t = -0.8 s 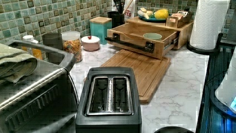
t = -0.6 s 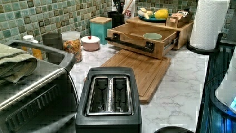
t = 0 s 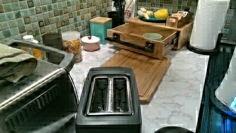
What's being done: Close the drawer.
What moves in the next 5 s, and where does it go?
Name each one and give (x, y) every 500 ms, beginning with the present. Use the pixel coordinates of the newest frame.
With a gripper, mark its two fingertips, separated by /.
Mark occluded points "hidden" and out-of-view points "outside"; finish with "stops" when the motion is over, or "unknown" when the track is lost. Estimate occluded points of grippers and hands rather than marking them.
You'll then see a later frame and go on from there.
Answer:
wooden drawer with black handle: (142, 40) (142, 40) (142, 40) (142, 40) (142, 40) (142, 40) (142, 40) (145, 38) (150, 35) (152, 34) (154, 33)
black robot gripper: (120, 18)/(122, 17) (120, 26)/(123, 25) (117, 35)/(119, 34) (115, 46)/(118, 46) (118, 58)/(120, 57) (122, 56)/(125, 56) (125, 54)/(128, 53) (130, 49)/(133, 48) (137, 43)/(139, 43) (142, 40)/(145, 40) (146, 38)/(148, 38)

